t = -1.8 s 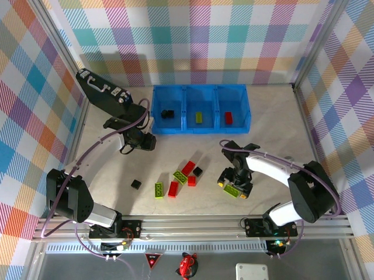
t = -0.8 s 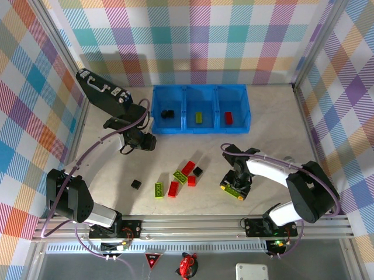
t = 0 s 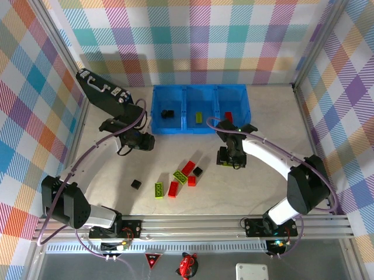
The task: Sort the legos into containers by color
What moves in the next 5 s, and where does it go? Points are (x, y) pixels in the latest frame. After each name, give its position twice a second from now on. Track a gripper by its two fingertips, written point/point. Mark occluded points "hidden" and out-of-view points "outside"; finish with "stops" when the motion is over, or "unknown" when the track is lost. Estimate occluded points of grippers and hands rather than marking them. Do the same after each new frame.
green lego brick: (228, 163) (211, 135) (201, 118) (200, 111) stops
robot's left gripper: (142, 143)/(150, 145) (142, 148)/(150, 149) (143, 147)/(151, 148) (143, 147)/(151, 149) (143, 147)/(151, 149) (143, 147)/(152, 149) (144, 147)/(152, 149) (149, 152)/(158, 153) (149, 167)/(158, 167) (129, 181)/(142, 178) (128, 184)/(141, 178)
robot's right gripper: (222, 164)/(235, 165) (203, 134)/(216, 134) (197, 116)/(209, 116) (193, 111)/(205, 112) (193, 112)/(204, 112) (193, 112)/(206, 113) (193, 103)/(208, 103) (200, 120)/(214, 121) (204, 131)/(217, 133) (203, 137)/(217, 138) (204, 137)/(217, 139)

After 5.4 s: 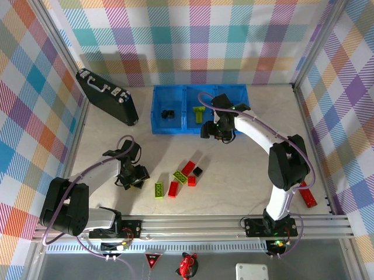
black lego brick: (138, 184) (139, 185) (139, 185) (144, 173) (150, 162) (156, 149) (162, 134) (168, 121) stops
robot's left gripper: (134, 185)/(145, 179) (135, 186)/(146, 181) (137, 187)/(146, 183) (136, 184)/(145, 181) (142, 166)/(151, 163) (154, 149)/(162, 148) (160, 135)/(168, 133) (165, 121)/(173, 120) (165, 123)/(173, 122) stops
robot's right gripper: (204, 137)/(217, 139) (204, 138)/(217, 140) (204, 138)/(218, 140) (205, 139)/(218, 140) (209, 141)/(223, 142) (220, 148)/(234, 149) (228, 151)/(242, 154) (231, 152)/(246, 154) (234, 154)/(249, 157) stops

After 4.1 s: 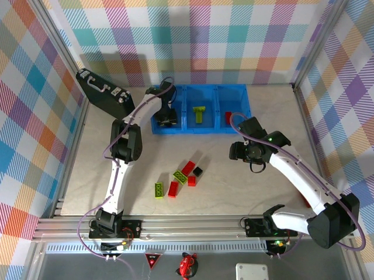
robot's left gripper: (164, 124)/(172, 123) (164, 125)/(173, 124) (165, 125)/(174, 124) (165, 123)/(174, 121) (160, 119)/(170, 118) (140, 128)/(150, 126) (130, 139)/(140, 137) (131, 143)/(142, 141) stops
robot's right gripper: (234, 155)/(249, 157) (234, 156)/(250, 158) (234, 156)/(249, 159) (232, 156)/(247, 159) (222, 157)/(236, 159) (208, 158)/(221, 159) (197, 168)/(210, 166) (193, 172)/(205, 170) stops

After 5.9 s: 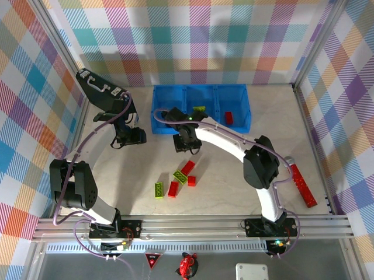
black lego brick: (186, 147) hidden hidden hidden hidden hidden hidden hidden (171, 120) stops
robot's right gripper: (181, 149)/(190, 147) (167, 132)/(176, 129) (165, 125)/(172, 121) (164, 123)/(172, 120) (164, 123)/(174, 119) (165, 128)/(175, 125) (174, 143)/(184, 141) (182, 159)/(195, 155) (183, 160)/(196, 159) (181, 162)/(193, 167) (184, 168)/(193, 173)

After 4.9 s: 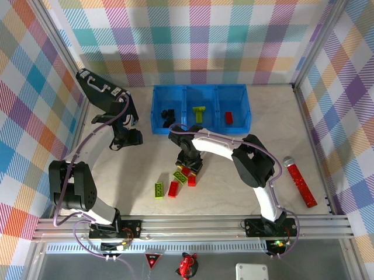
red lego brick: (188, 168) (186, 168) (186, 168) (196, 165) (213, 159) (226, 144) (231, 129) (236, 114) (237, 118) stops
robot's right gripper: (184, 168)/(193, 173) (183, 168)/(190, 172) (184, 168)/(190, 171) (191, 163)/(197, 165) (210, 164)/(216, 164) (226, 138)/(233, 139) (232, 119)/(238, 119) (234, 116)/(241, 115) (233, 119)/(241, 117) (233, 116)/(242, 115) (232, 126)/(241, 126)

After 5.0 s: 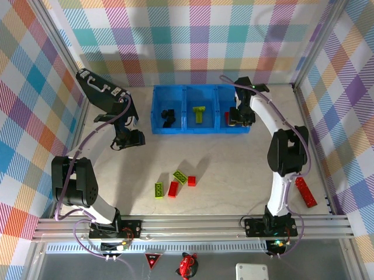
green lego brick: (159, 190) (159, 190) (159, 190) (160, 190) (161, 190) (160, 190) (172, 174) (187, 158) (198, 141) (202, 126) (205, 119)
robot's left gripper: (132, 146)/(142, 144) (144, 153)/(155, 151) (147, 176)/(158, 175) (154, 189)/(165, 188) (156, 192)/(164, 191) (156, 190)/(163, 190) (168, 174)/(175, 174) (184, 159)/(190, 160) (197, 140)/(203, 141) (203, 122)/(209, 122) (204, 116)/(210, 116)
robot's right gripper: (232, 125)/(241, 125) (229, 137)/(238, 138) (226, 140)/(235, 141) (227, 143)/(235, 144) (227, 143)/(235, 144) (226, 143)/(235, 145) (229, 147)/(238, 148) (236, 152)/(246, 153) (240, 157)/(249, 158) (242, 159)/(252, 160) (243, 161)/(253, 162)

